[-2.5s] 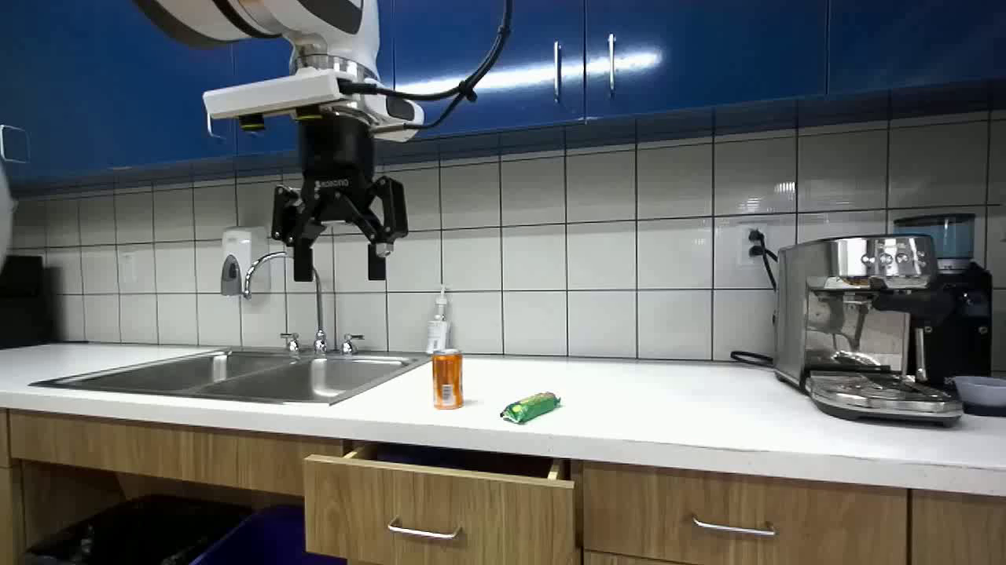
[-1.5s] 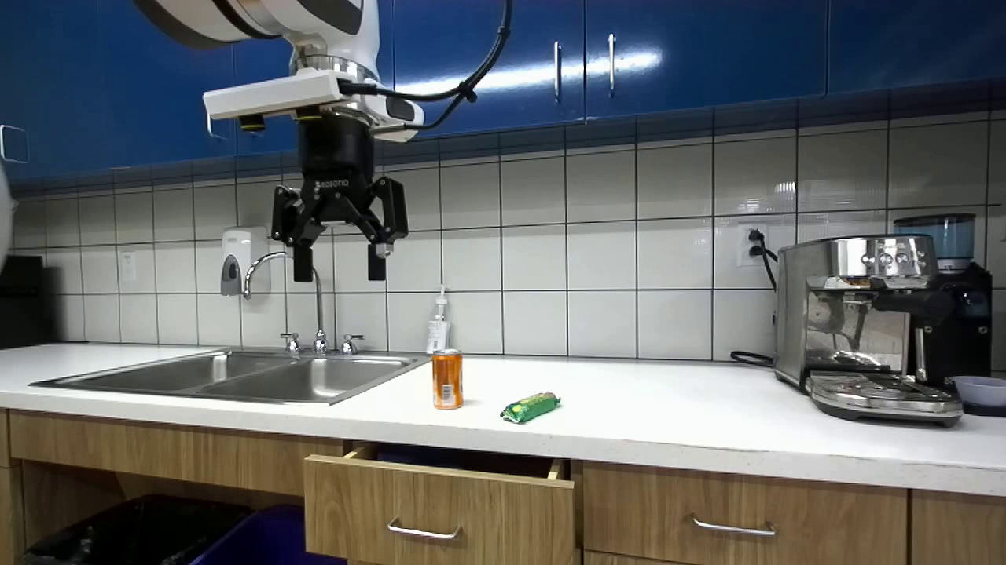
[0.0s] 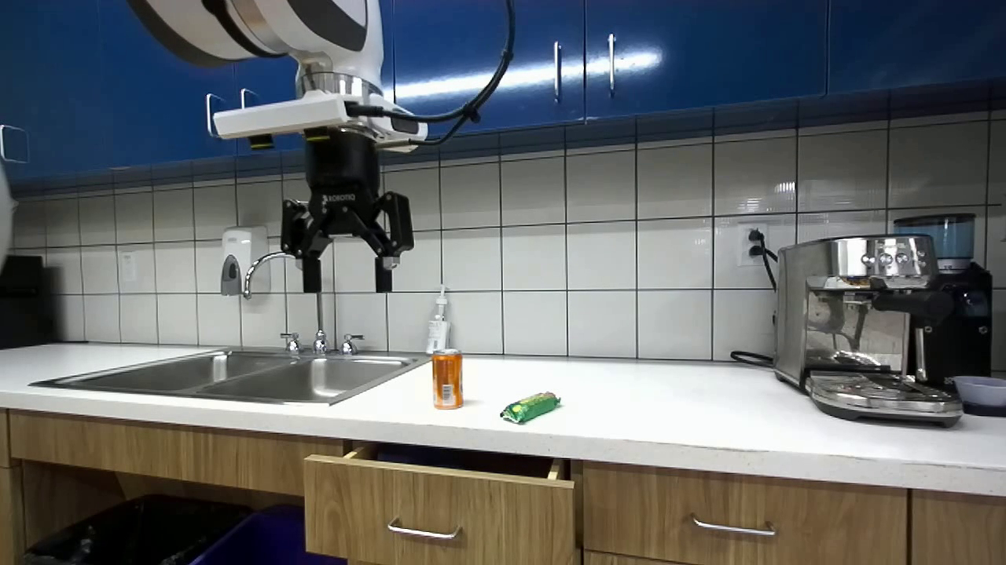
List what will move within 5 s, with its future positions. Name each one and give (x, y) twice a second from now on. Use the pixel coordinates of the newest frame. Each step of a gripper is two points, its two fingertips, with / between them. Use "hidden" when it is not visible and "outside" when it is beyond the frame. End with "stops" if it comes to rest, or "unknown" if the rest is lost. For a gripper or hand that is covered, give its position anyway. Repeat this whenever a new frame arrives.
gripper: (385, 293)/(317, 293) (401, 327)/(336, 326) (423, 349)/(359, 348) (445, 367)/(385, 363) (457, 384)/(402, 380) (459, 384)/(404, 380) (459, 384)/(404, 380) (458, 386)/(403, 382) (455, 421)/(401, 416) (457, 439)/(405, 435) (457, 443)/(406, 439)

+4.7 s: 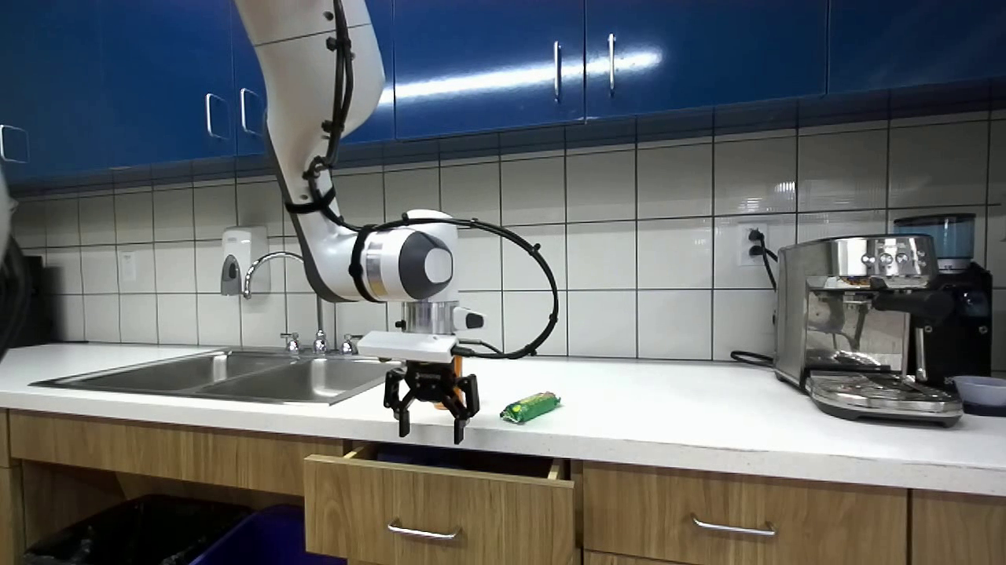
wooden drawer with metal handle: (440, 504) (440, 504) (440, 504) (440, 504) (440, 504) (440, 504) (439, 504) (437, 506) (433, 508) (425, 513) (416, 517)
gripper: (457, 441)/(406, 437) (457, 445)/(406, 440) (458, 454)/(407, 449) (459, 465)/(408, 460) (459, 472)/(409, 467) (459, 475)/(409, 470) (458, 477)/(407, 472) (456, 480)/(404, 474) (451, 486)/(398, 480) (441, 497)/(386, 490) (417, 510)/(359, 503)

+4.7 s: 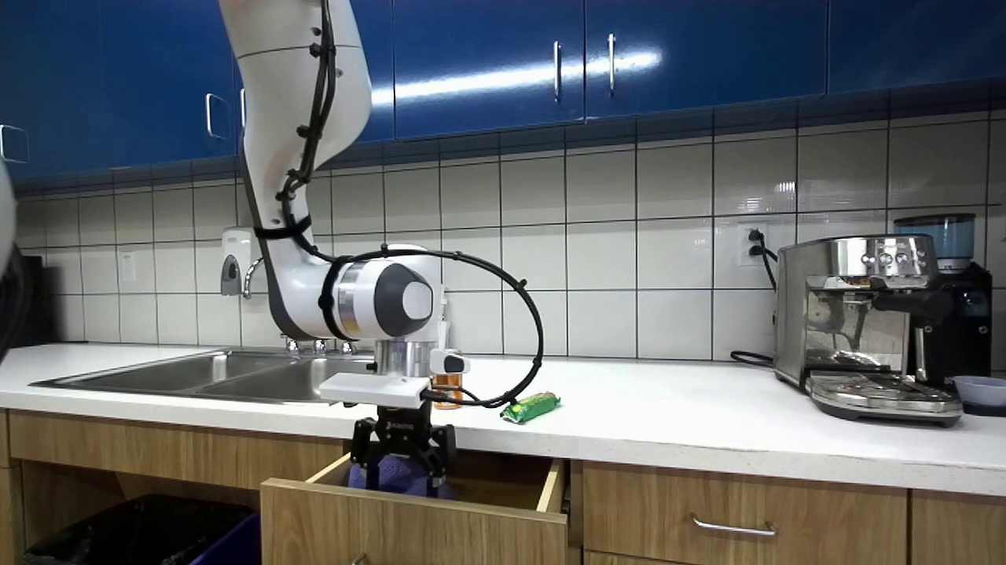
gripper: (430, 503)/(373, 496) (411, 515)/(352, 506) (408, 514)/(350, 504) (414, 480)/(358, 472) (429, 429)/(376, 422) (448, 388)/(398, 383) (448, 387)/(399, 382) (448, 387)/(399, 383) (450, 383)/(401, 379) (456, 361)/(409, 357) (462, 351)/(417, 347)

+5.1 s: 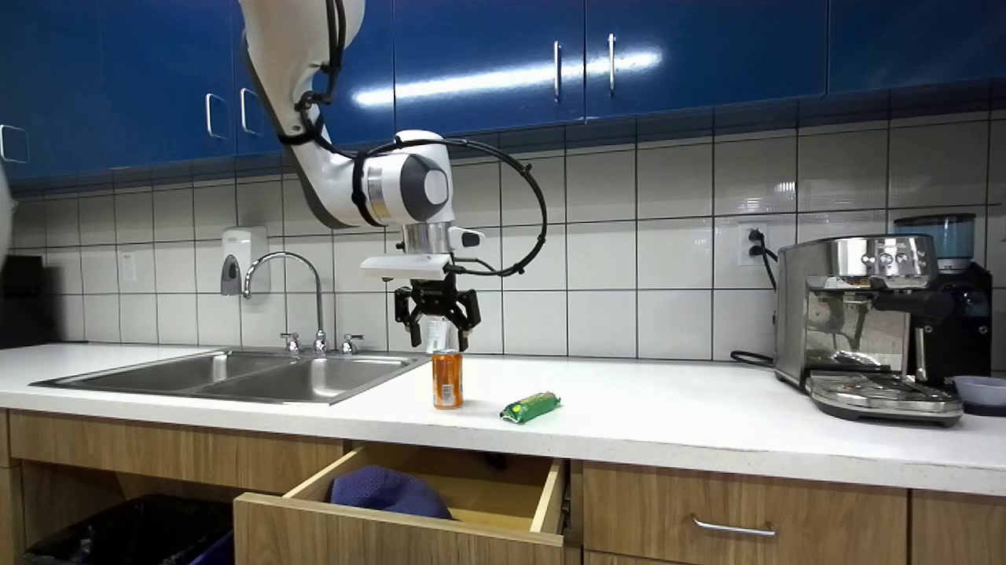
orange soda can: (448, 378) (448, 378) (448, 378) (448, 378) (448, 378) (449, 378) (451, 368) (451, 360) (446, 367) (442, 388) (450, 406)
gripper: (463, 350)/(418, 347) (468, 349)/(425, 346) (469, 355)/(427, 352) (468, 366)/(426, 363) (464, 372)/(431, 370) (462, 373)/(434, 371) (469, 357)/(441, 356) (467, 352)/(437, 352) (463, 357)/(431, 357) (459, 379)/(425, 378) (469, 396)/(433, 395)

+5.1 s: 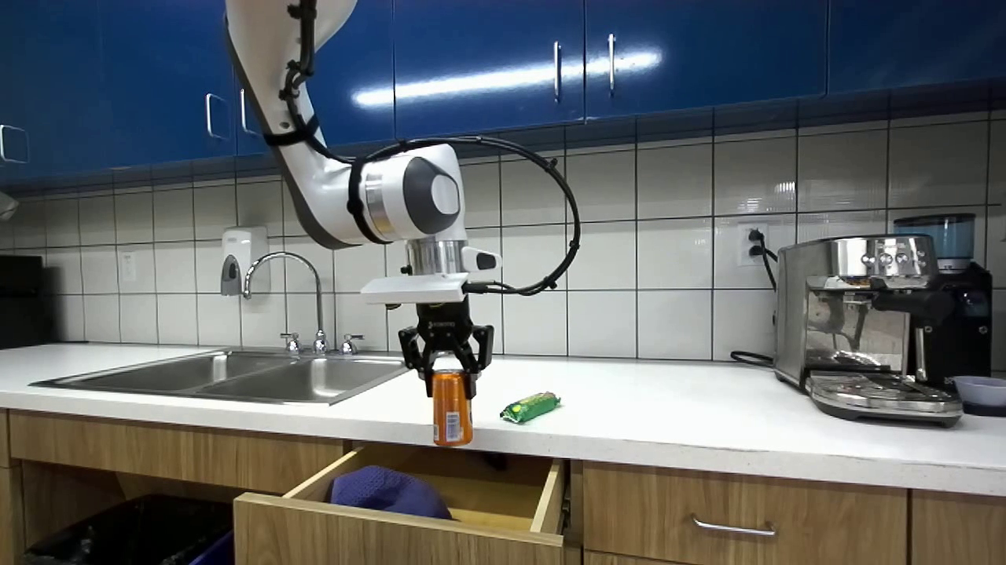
orange soda can: (451, 408) (457, 426) (468, 450) (472, 471) (474, 488) (478, 497) (479, 503) (478, 512) stops
gripper: (470, 397)/(434, 397) (476, 414)/(439, 413) (490, 438)/(454, 437) (491, 461)/(455, 459) (490, 478)/(454, 476) (499, 490)/(462, 486) (498, 495)/(461, 492) (503, 492)/(454, 487) (505, 461)/(452, 457) (493, 424)/(441, 420) (471, 408)/(417, 401)

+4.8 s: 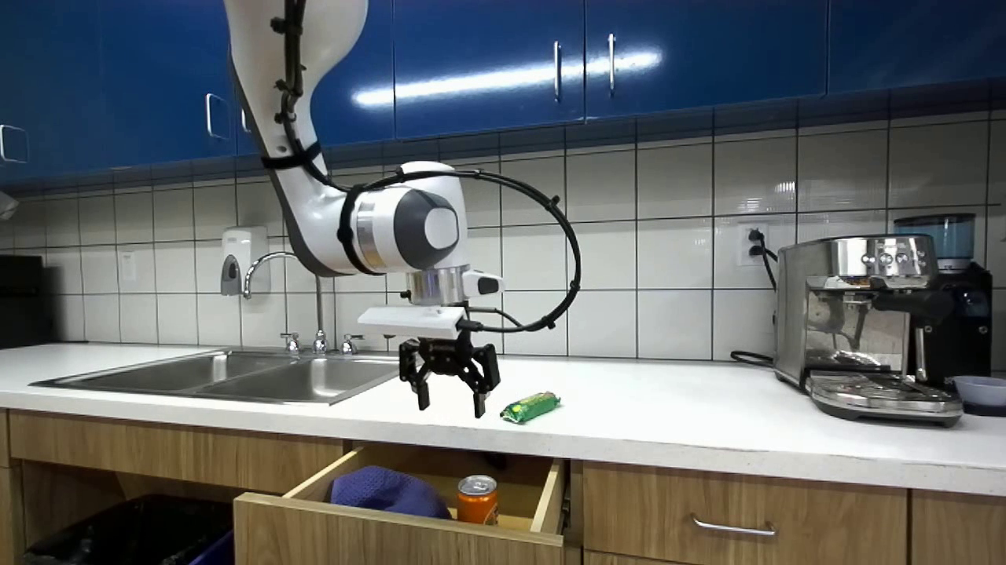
gripper: (478, 415)/(426, 410) (464, 401)/(409, 394) (460, 401)/(404, 394) (460, 401)/(404, 394) (460, 401)/(404, 394) (458, 404)/(401, 397) (441, 435)/(382, 428) (420, 463)/(356, 455) (397, 494)/(329, 486) (388, 512)/(318, 503) (397, 520)/(330, 512)

